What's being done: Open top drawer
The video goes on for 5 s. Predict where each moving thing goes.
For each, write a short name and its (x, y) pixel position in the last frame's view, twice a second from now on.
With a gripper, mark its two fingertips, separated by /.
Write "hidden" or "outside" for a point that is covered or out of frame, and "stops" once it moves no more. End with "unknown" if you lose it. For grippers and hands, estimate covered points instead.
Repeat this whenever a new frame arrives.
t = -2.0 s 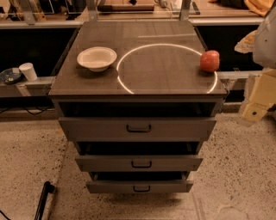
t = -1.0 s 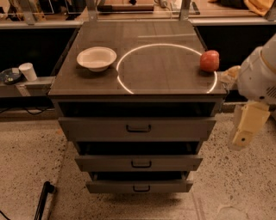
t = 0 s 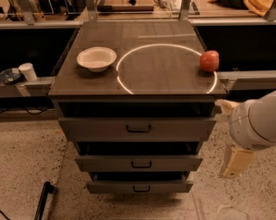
robot gripper: (216, 102)/(226, 177) (205, 113)/(218, 184) (195, 116)/(203, 180) (192, 107)/(193, 167) (188, 108)/(187, 163) (184, 111)/(185, 162) (183, 109)/(188, 160) (178, 109)/(191, 157) (178, 112)/(190, 154) (179, 115)/(185, 147) (179, 118)/(184, 145)

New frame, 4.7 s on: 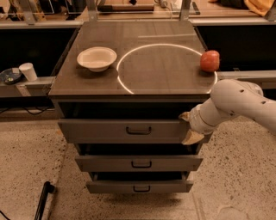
grey top drawer: (138, 124) (138, 125) (138, 125) (138, 125) (138, 126) (138, 130) (138, 133) (138, 135) (138, 134) (138, 135) (138, 136)
robot gripper: (179, 116)/(183, 144) (179, 119)/(184, 146) (179, 119)/(191, 156) (179, 112)/(193, 157) (177, 115)/(191, 156) (180, 125)/(189, 149) (181, 132)/(188, 146) (182, 134)/(187, 145) (180, 131)/(187, 146) (177, 121)/(195, 158) (177, 128)/(195, 166)

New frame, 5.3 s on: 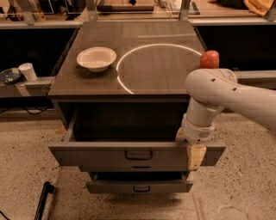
grey top drawer: (138, 137) (138, 143) (138, 145) (138, 146) (138, 146) (138, 146) (138, 146) (138, 146) (138, 147) (138, 150) (138, 157)
robot gripper: (177, 140)/(192, 169) (181, 153)/(189, 164) (181, 150)/(187, 158) (179, 142)/(186, 151) (181, 139)/(185, 145) (182, 139)/(184, 143) (184, 146)/(187, 151) (184, 149)/(187, 155) (184, 152)/(188, 158) (185, 148)/(190, 166) (185, 134)/(198, 180)

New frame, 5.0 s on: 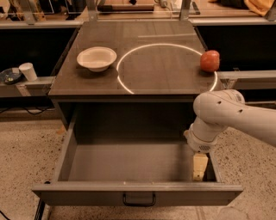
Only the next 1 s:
robot gripper: (185, 134)/(198, 180) (188, 124)/(207, 178) (193, 113)/(223, 174)

